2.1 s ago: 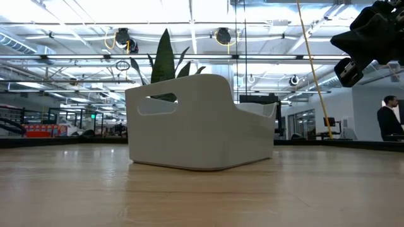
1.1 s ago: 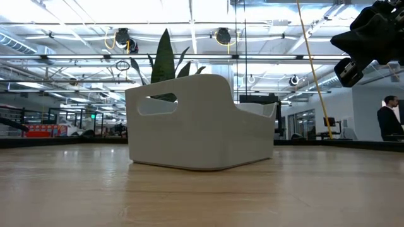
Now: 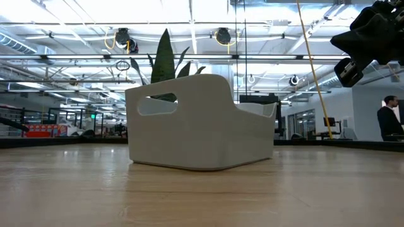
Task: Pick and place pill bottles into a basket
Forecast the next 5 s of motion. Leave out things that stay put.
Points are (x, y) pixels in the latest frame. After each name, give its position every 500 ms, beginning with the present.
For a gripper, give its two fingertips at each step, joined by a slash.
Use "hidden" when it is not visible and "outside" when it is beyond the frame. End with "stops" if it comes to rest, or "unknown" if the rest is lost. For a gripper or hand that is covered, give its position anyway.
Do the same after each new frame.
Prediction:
white pill bottle: hidden hidden hidden hidden hidden hidden hidden hidden hidden (181, 36) (181, 74)
robot's left gripper: outside outside outside outside outside outside outside outside outside (174, 38)/(178, 24) (174, 76)/(178, 66)

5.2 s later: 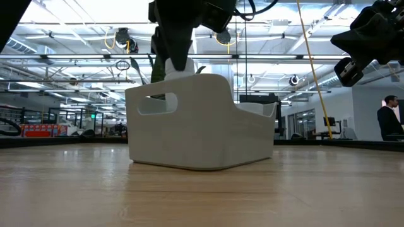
white pill bottle: (181, 89) (179, 102) (178, 115) (177, 125) stops
robot's left gripper: (175, 82)/(179, 71) (169, 107)/(173, 101) (168, 118)/(175, 112) (156, 113)/(162, 104) (173, 39)/(173, 39) outside (111, 29)/(111, 27) (109, 59)/(107, 55) (93, 58)/(89, 55) (96, 57)/(93, 54) (96, 58)/(93, 54)

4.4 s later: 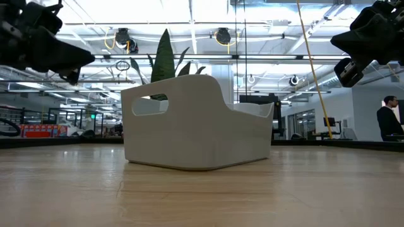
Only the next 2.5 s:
robot's right gripper: (337, 44)/(337, 45) (337, 44)/(337, 45) (335, 58)/(334, 59) stops

